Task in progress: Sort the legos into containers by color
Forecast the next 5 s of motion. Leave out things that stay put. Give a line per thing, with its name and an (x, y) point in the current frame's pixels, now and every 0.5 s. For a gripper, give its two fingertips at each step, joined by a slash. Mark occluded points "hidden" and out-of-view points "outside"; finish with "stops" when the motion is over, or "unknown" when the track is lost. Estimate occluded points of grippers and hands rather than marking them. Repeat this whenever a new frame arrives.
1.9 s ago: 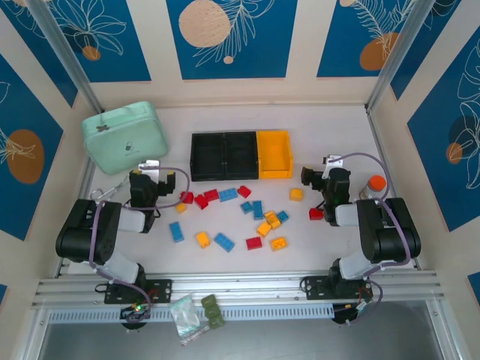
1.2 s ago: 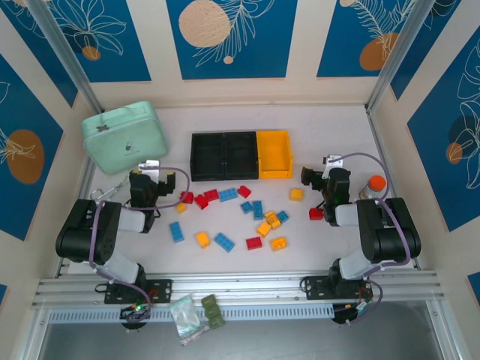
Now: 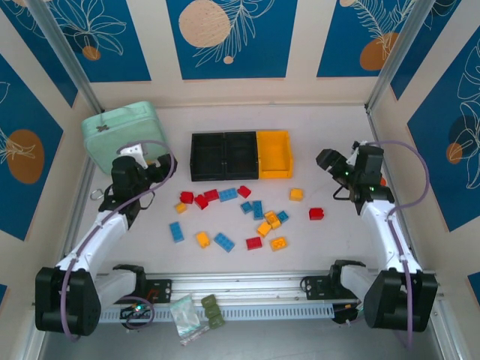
yellow lego brick: (296, 194) (296, 194) (296, 194) (293, 189) (278, 153) (274, 151) (272, 155) stops
robot's left gripper: (151, 162)/(171, 156) (202, 195)/(218, 195) (213, 207)/(228, 209) (213, 206)/(228, 208) (214, 199)/(230, 200) (211, 200)/(226, 200) (209, 202)/(225, 202) (209, 202)/(225, 202) (209, 208)/(225, 209) (210, 224)/(225, 227) (212, 232)/(227, 235)
robot's right gripper: (322, 156)/(338, 168) (295, 184)/(315, 192) (291, 192)/(306, 196) (290, 187)/(299, 189) (278, 150)/(286, 153) (273, 149)/(281, 151) (269, 151)/(280, 154) (268, 150)/(281, 154) (277, 177)/(293, 180) (273, 232)/(293, 230) (273, 244)/(293, 241)

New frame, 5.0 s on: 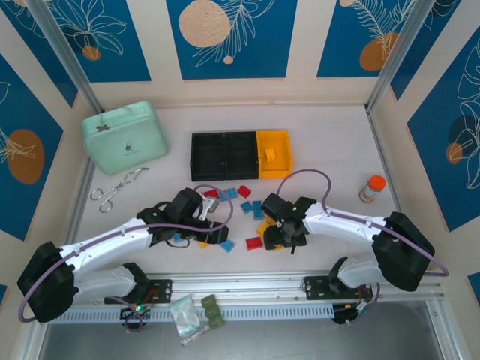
yellow lego brick: (278, 244) hidden hidden hidden (272, 145) stops
robot's left gripper: (212, 232)/(227, 235) (212, 231)/(227, 234) (214, 219)/(230, 221) (219, 209)/(235, 211) (218, 209)/(234, 210) (216, 210)/(233, 211) (213, 210)/(230, 211) (198, 213)/(216, 213) (168, 226)/(187, 223) (170, 232)/(183, 229) (175, 229)/(181, 228)
robot's right gripper: (273, 244)/(293, 241) (276, 242)/(288, 240) (275, 197)/(287, 198) (271, 155)/(282, 157) (268, 140)/(279, 142) (267, 141)/(280, 143) (266, 141)/(280, 144) (267, 152)/(283, 154) (264, 196)/(279, 196) (251, 211)/(266, 211) (251, 211)/(265, 211)

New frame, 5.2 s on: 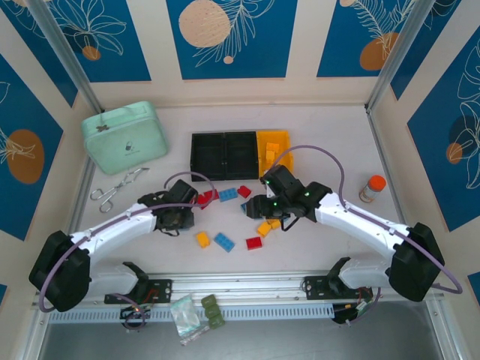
long blue lego brick: (182, 222) (202, 201) (221, 179) (241, 157) (241, 162) stops
robot's left gripper: (180, 221)/(186, 220) (204, 195)/(210, 194) (231, 166)/(237, 166) (241, 157)/(247, 157) (237, 157)/(248, 158) (226, 161)/(238, 162) (205, 189)/(219, 193) (198, 192)/(213, 198) (197, 197)/(209, 202) (199, 198)/(207, 201) (197, 192)/(205, 195)
robot's right gripper: (251, 211)/(265, 211) (257, 207)/(271, 208) (262, 210)/(276, 212) (268, 210)/(282, 213) (270, 211)/(284, 214) (269, 209)/(284, 211) (263, 210)/(277, 211) (259, 214)/(274, 214) stops

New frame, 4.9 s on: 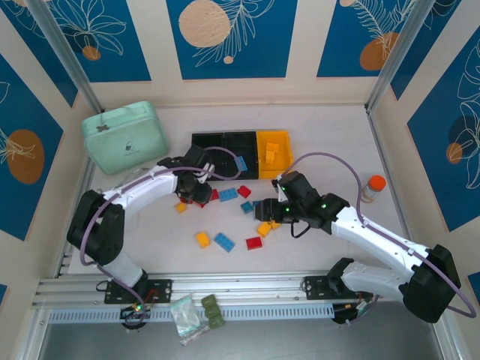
red lego brick: (200, 201) (204, 174) (206, 159) stops
yellow lego brick: (264, 229) (264, 229) (264, 229) (264, 229) (264, 229) (264, 229) (264, 229) (264, 228) (265, 228) (268, 208) (274, 174)
robot's left gripper: (197, 195)/(205, 198) (199, 166)/(207, 168) (202, 153)/(210, 154) (201, 155)/(212, 156) (199, 152)/(212, 154) (202, 183)/(216, 184) (203, 215)/(216, 216) (202, 221)/(215, 221) (202, 222)/(215, 223) (202, 223)/(215, 223) (213, 209)/(226, 209)
robot's right gripper: (258, 212)/(272, 212) (246, 199)/(260, 200) (245, 198)/(259, 198) (247, 200)/(261, 200) (254, 198)/(268, 199) (272, 201)/(288, 204) (268, 218)/(286, 222) (261, 226)/(278, 231) (258, 227)/(273, 231) (258, 223)/(266, 225) (273, 176)/(280, 179)

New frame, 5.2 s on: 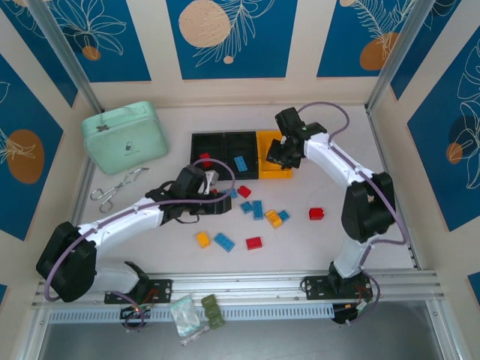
red lego brick: (317, 214) (317, 214) (317, 214) (317, 214) (317, 214) (317, 214) (313, 213) (308, 211) hidden hidden (205, 163)
robot's left gripper: (218, 206)/(230, 205) (219, 207)/(231, 206) (218, 207)/(231, 206) (217, 208)/(229, 208) (216, 211)/(228, 210) (215, 214)/(227, 213) (214, 217)/(226, 216) (210, 215)/(223, 215) (183, 214)/(197, 210) (172, 215)/(185, 209) (171, 219)/(185, 213)
robot's right gripper: (273, 161)/(280, 164) (270, 156)/(278, 158) (269, 162)/(278, 164) (268, 164)/(280, 167) (273, 183)/(289, 185) (304, 207)/(325, 213) (307, 212)/(320, 216) (295, 200)/(306, 202) (245, 170)/(256, 170) (207, 157)/(217, 157) (202, 163)/(211, 163)

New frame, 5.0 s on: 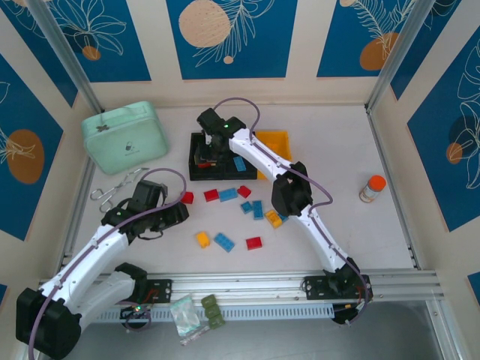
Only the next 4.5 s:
red lego brick: (187, 197) (187, 197) (187, 197) (187, 197) (186, 197) (186, 196) (194, 170) (206, 150) (211, 148) (211, 151)
robot's left gripper: (171, 219)/(185, 213) (172, 220)/(185, 214) (172, 218)/(186, 212) (178, 196)/(193, 193) (179, 195)/(195, 195) (181, 195)/(190, 196) (187, 167)/(196, 167) (200, 150)/(209, 149) (206, 145)/(214, 144) (204, 148)/(216, 146)
robot's right gripper: (202, 163)/(211, 163) (198, 164)/(212, 164) (197, 159)/(210, 158) (225, 180)/(240, 178) (251, 208)/(267, 206) (250, 207)/(265, 206) (247, 202)/(262, 202) (250, 198)/(265, 199) (253, 197)/(269, 200) (254, 197)/(270, 199)

